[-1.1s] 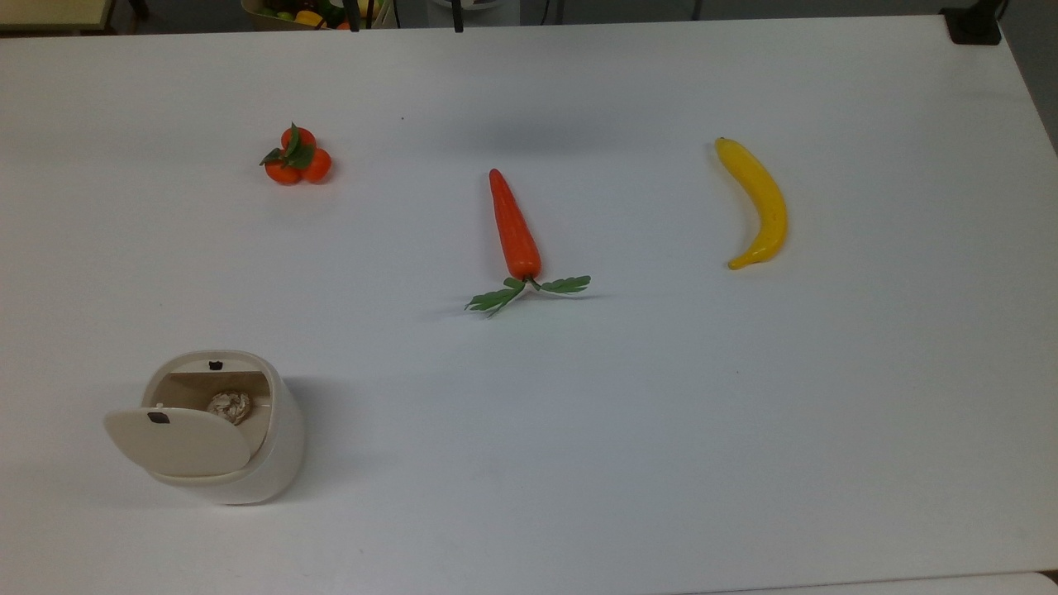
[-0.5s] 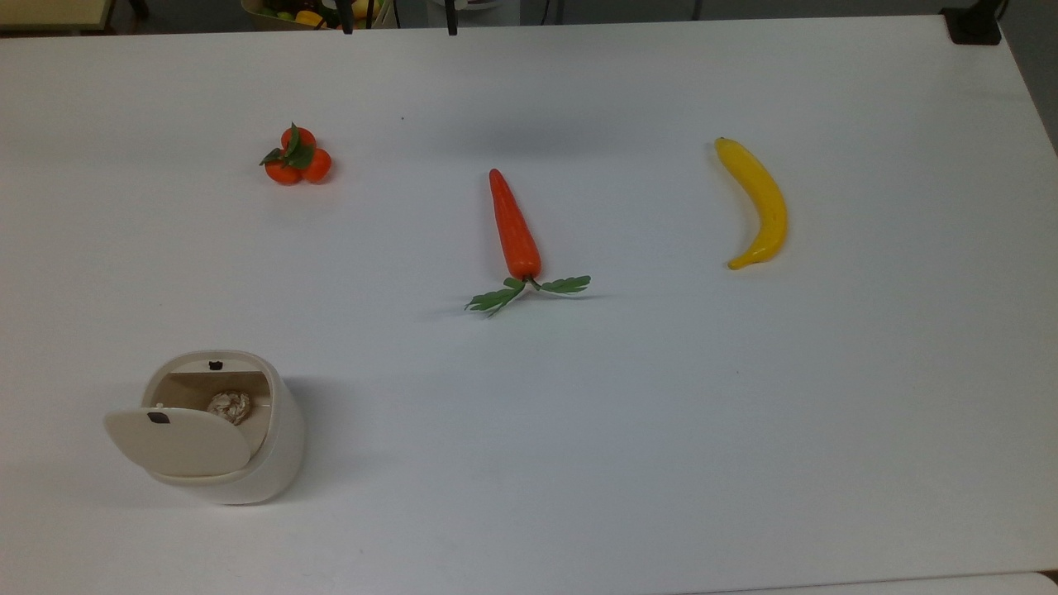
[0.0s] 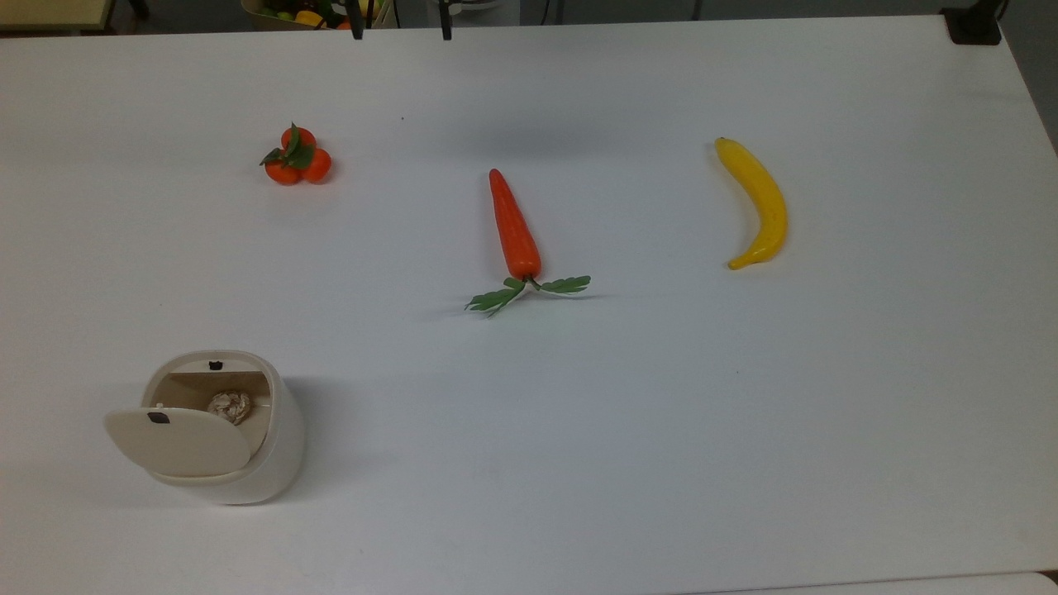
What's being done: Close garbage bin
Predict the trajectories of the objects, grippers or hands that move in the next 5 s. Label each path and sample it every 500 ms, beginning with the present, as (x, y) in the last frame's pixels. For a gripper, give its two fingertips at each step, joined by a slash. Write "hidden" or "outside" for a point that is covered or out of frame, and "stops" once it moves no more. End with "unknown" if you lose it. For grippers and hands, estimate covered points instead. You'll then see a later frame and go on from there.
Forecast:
gripper: (364, 35)/(445, 36) (400, 47)/(410, 47) (405, 73)/(405, 73) (378, 114)/(378, 114) (295, 169)/(296, 169) (219, 246)/(220, 247) (141, 314)/(141, 314) (125, 388)/(126, 388) (143, 420)/(143, 420) (155, 429)/(156, 429) (164, 422)/(164, 423)

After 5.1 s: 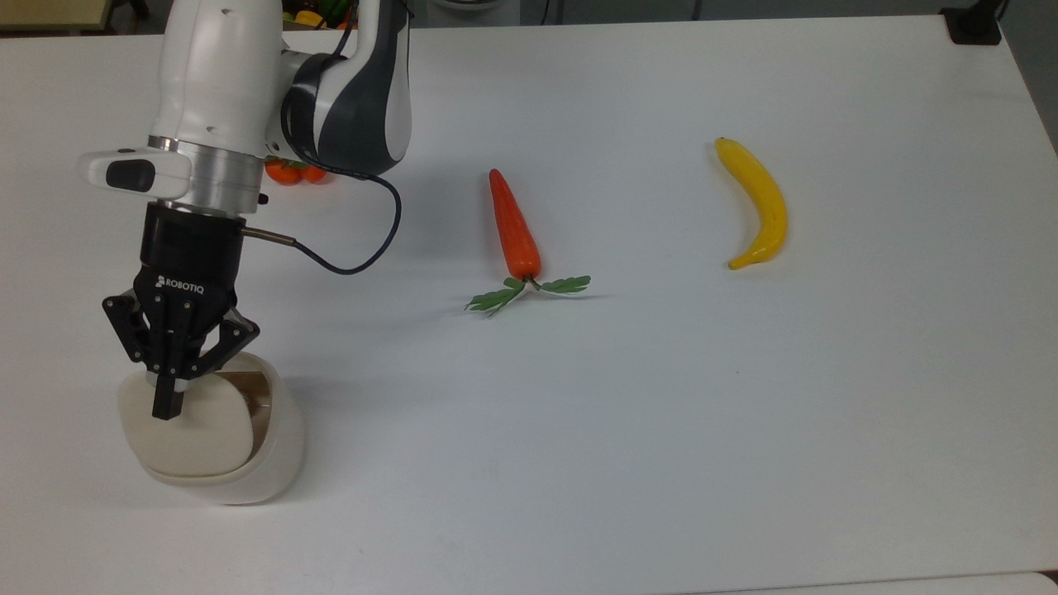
white garbage bin lid: (185, 423) (194, 417) (201, 415) stops
gripper: (163, 419)/(163, 419) (179, 402)/(179, 402) (195, 394)/(196, 394) (204, 393)/(205, 393) (205, 393)/(206, 393) (191, 367)/(191, 367) (224, 233)/(225, 233) (270, 56)/(337, 60) outside (367, 10)/(462, 5) (356, 18)/(452, 9)

